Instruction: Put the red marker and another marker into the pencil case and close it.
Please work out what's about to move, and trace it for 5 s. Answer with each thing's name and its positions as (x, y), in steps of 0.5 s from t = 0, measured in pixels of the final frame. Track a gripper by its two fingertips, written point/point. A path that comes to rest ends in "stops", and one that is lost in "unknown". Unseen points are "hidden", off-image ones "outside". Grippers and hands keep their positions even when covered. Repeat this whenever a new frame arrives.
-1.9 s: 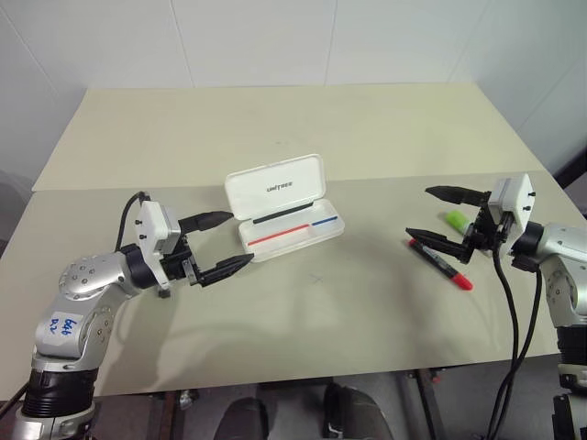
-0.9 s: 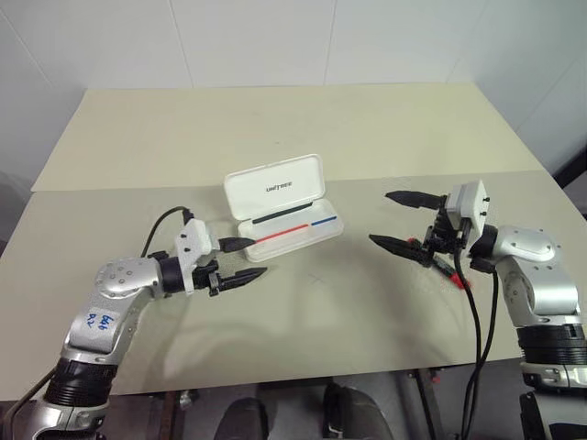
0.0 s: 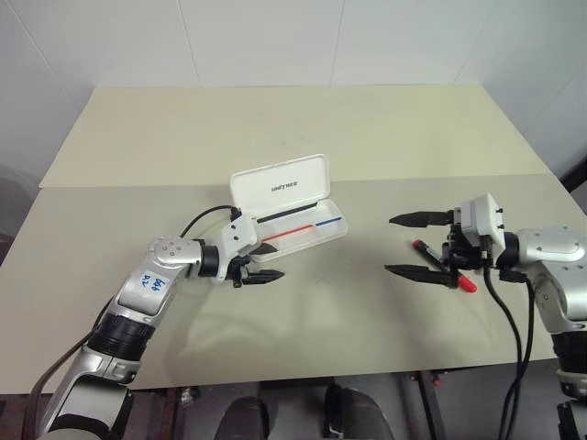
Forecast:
white pencil case: (288, 208) (283, 203) (291, 217) (316, 245) (320, 250) (317, 250) stops
red and black marker: (446, 267) (446, 267) (446, 267) (446, 267) (445, 266) (443, 265) (440, 264) (439, 263) (439, 263) (439, 263) (426, 253)
left gripper: (278, 250)/(285, 274) (272, 254)/(277, 264) (275, 266)/(278, 272) (289, 291)/(290, 301) (292, 288)/(294, 310) (275, 258)/(281, 291) (257, 228)/(268, 272) (243, 210)/(254, 262) (239, 214)/(248, 266) (238, 215)/(247, 267) (228, 218)/(238, 269)
right gripper: (389, 221)/(384, 267) (394, 213)/(391, 260) (389, 206)/(385, 255) (384, 207)/(380, 257) (390, 210)/(384, 257) (421, 208)/(408, 246) (453, 206)/(433, 235) (480, 220)/(453, 242) (473, 220)/(451, 244) (447, 248)/(432, 274) (426, 245)/(414, 268)

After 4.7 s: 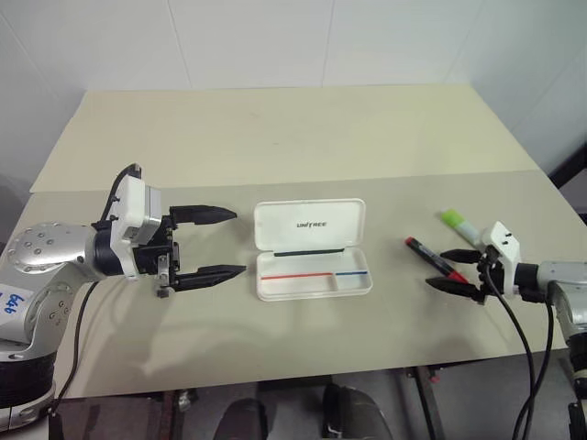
red and black marker: (439, 263) (417, 246) (394, 229) (343, 254) (314, 265) (308, 267) stops
green-capped highlighter: (471, 233) hidden hidden (471, 233) (471, 233) (471, 233) hidden (471, 233) (471, 233) (467, 233) (447, 222)
left gripper: (238, 215)/(247, 268) (222, 220)/(233, 270) (205, 225)/(219, 272) (196, 230)/(212, 275) (199, 231)/(217, 275) (203, 231)/(221, 275) (221, 229)/(236, 275) (240, 223)/(252, 272) stops
right gripper: (439, 254)/(425, 280) (418, 239)/(407, 260) (396, 224)/(390, 240) (347, 248)/(343, 263) (314, 253)/(313, 273) (308, 242)/(312, 280) (379, 220)/(372, 258) (470, 204)/(446, 226) (476, 221)/(449, 237) (472, 228)/(451, 237) (453, 217)/(438, 227)

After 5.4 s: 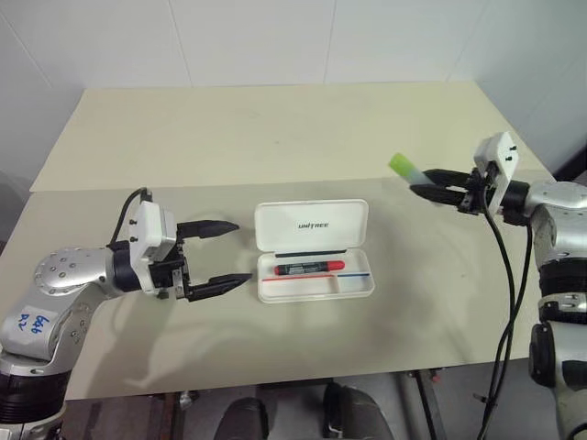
green-capped highlighter: (417, 181) (340, 217) (301, 265) (290, 280) (294, 285) stops
left gripper: (240, 226)/(253, 275) (206, 236)/(224, 281) (193, 240)/(213, 284) (193, 238)/(214, 282) (195, 236)/(215, 280) (195, 236)/(216, 280) (144, 238)/(182, 266) (151, 260)/(195, 266) (150, 271)/(193, 270) (159, 282)/(179, 280) (166, 280)/(181, 276)
right gripper: (422, 172)/(409, 187) (341, 207)/(335, 228) (295, 255)/(296, 276) (280, 266)/(286, 291) (285, 265)/(291, 297) (273, 246)/(281, 291) (349, 164)/(350, 209) (374, 149)/(369, 192) (374, 145)/(370, 191) (377, 155)/(373, 200) (387, 172)/(386, 215)

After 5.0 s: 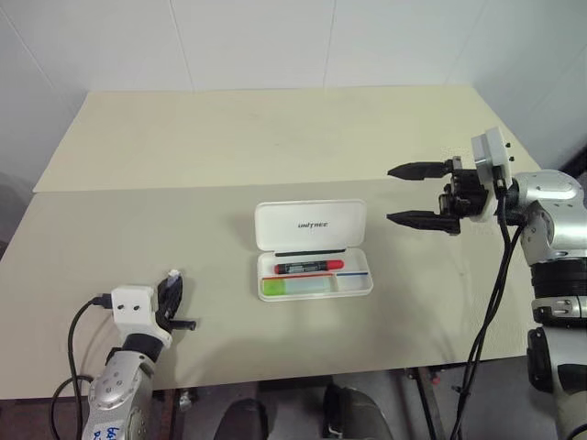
white pencil case: (314, 250) (314, 250) (322, 250) (322, 250) (322, 250) (322, 250) (322, 250) (322, 250) (322, 250) (322, 250) (326, 269)
small wrapped eraser: (172, 281) (218, 259) (288, 251) (340, 275) (363, 278) stops
left gripper: (166, 280)/(181, 276) (222, 252)/(231, 259) (292, 245)/(298, 256) (346, 269)/(350, 281) (368, 272)/(372, 284) (376, 276)/(379, 292) (368, 254)/(377, 290) (320, 236)/(328, 266) (272, 218)/(276, 233) (249, 201)/(250, 203) (283, 224)/(283, 228)
right gripper: (387, 172)/(386, 215) (406, 205)/(405, 244) (436, 244)/(431, 283) (441, 255)/(433, 295) (439, 257)/(428, 298) (437, 258)/(426, 300) (431, 251)/(420, 291) (423, 236)/(413, 275) (418, 215)/(408, 254) (414, 197)/(403, 236) (416, 201)/(404, 239)

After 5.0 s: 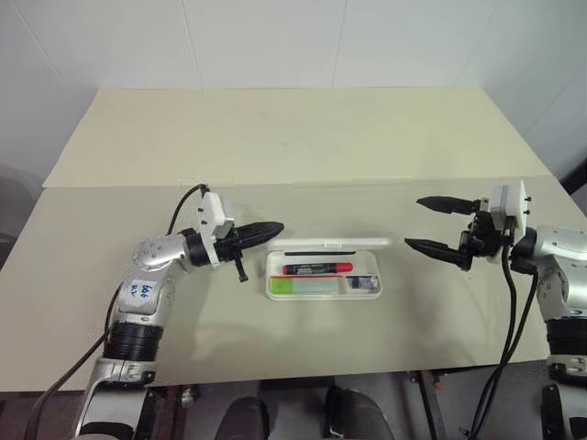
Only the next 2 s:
left gripper: (283, 224)/(283, 228) (307, 279)/(307, 281) (276, 260)/(282, 274) (245, 242)/(257, 267) (229, 227)/(249, 267)
right gripper: (416, 201)/(404, 239) (421, 203)/(410, 243) (422, 205)/(410, 244) (423, 207)/(410, 246) (423, 211)/(410, 249)

